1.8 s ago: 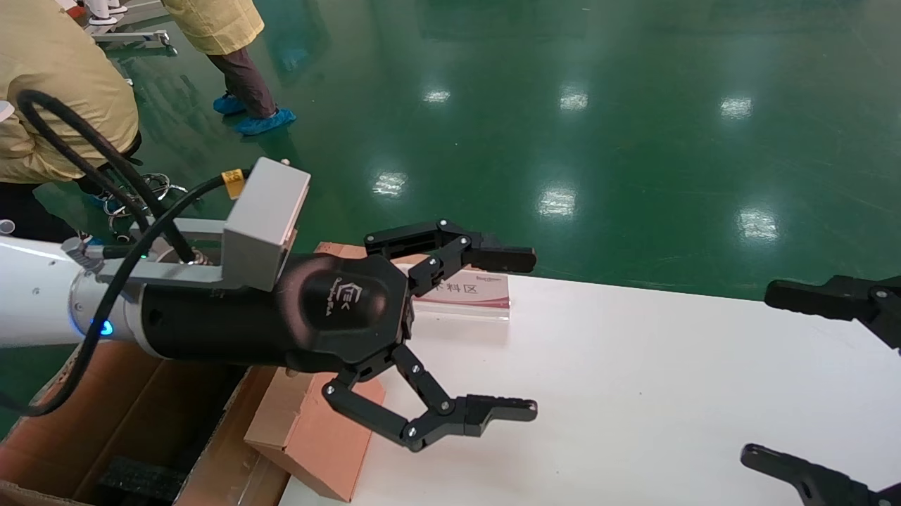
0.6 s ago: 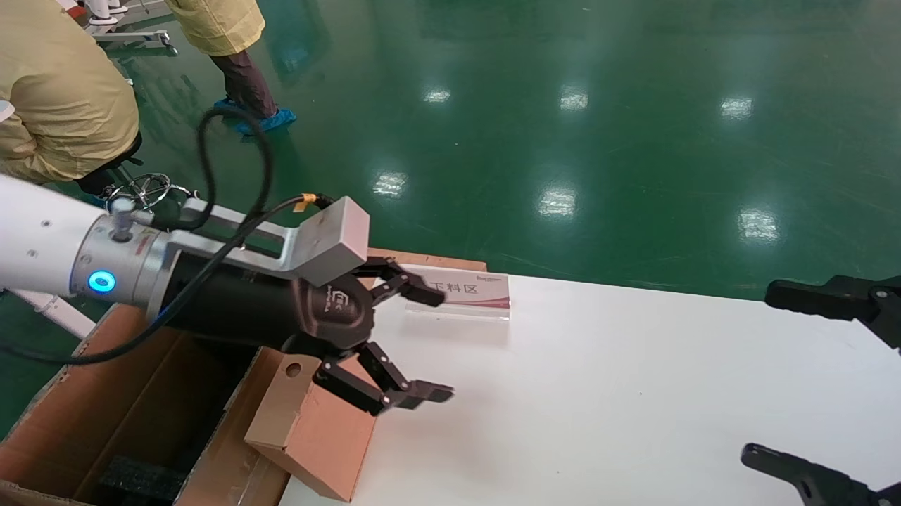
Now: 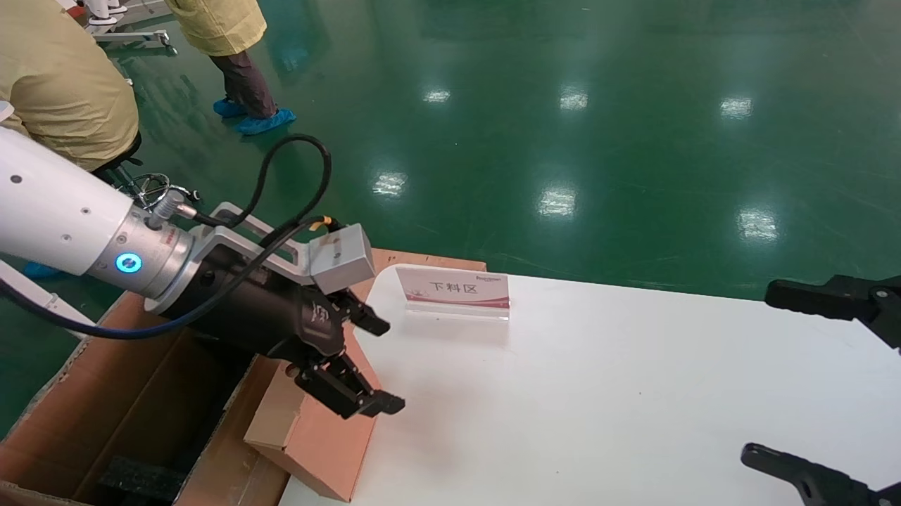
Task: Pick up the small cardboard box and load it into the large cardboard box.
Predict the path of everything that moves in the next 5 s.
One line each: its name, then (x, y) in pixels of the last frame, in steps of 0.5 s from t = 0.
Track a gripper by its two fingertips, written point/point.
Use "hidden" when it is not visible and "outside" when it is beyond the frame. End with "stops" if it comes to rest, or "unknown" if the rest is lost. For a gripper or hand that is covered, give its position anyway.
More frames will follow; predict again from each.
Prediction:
small cardboard box: (317, 405) (317, 405) (317, 405) (317, 405) (314, 405) (313, 405) (311, 405) (308, 405) (308, 407) (311, 393) (314, 299)
robot's left gripper: (399, 383)/(392, 315) (365, 378)/(353, 317) (330, 399)/(313, 341) (320, 422)/(300, 364) (326, 423)/(305, 368) (321, 423)/(300, 369) (321, 422)/(301, 370) (321, 416)/(306, 378) (319, 408)/(311, 388) (322, 398)/(315, 380) (321, 305)/(314, 288)
robot's right gripper: outside outside outside outside outside outside outside outside (879, 498)/(888, 418) outside/(897, 407) outside

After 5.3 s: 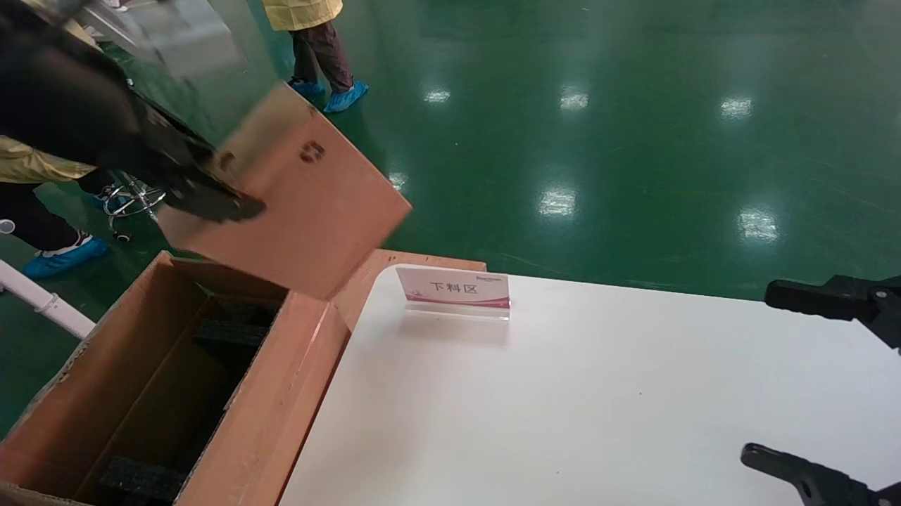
small cardboard box: (286, 193) (127, 233) (93, 336) (94, 358) (96, 381) (98, 381) (100, 382) (101, 387) (99, 399) (97, 410) (158, 412)
robot's left gripper: (276, 221)/(266, 202) (140, 226)/(128, 207) (91, 316)/(79, 301) (97, 361)/(85, 349) (95, 371)/(83, 359) (91, 359)/(78, 348) (100, 356)/(87, 347) (97, 378)/(86, 370) (94, 396)/(84, 389) (90, 403)/(81, 396) (94, 405)/(76, 392)

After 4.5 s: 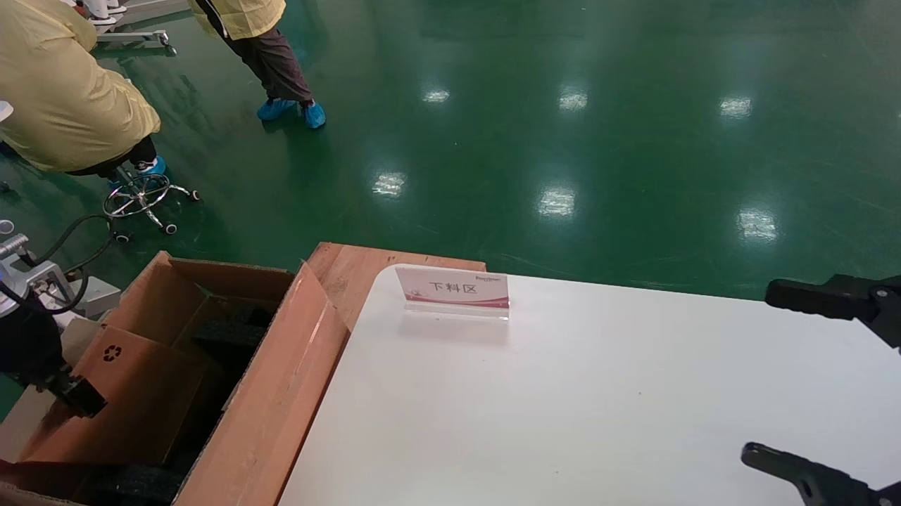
small cardboard box: (97, 410) (158, 412) (207, 413) stops
robot's left gripper: (90, 403)/(81, 396) (94, 405)/(76, 392) (132, 377)/(104, 350) (220, 300)/(199, 256) (289, 287)/(272, 236) (394, 316)/(386, 254) (484, 358)/(481, 277) (534, 396)/(535, 283) (524, 409)/(525, 273) stops
robot's right gripper: outside outside outside outside outside outside outside outside outside/(893, 411) (874, 472)/(878, 437) (876, 486)/(882, 427)

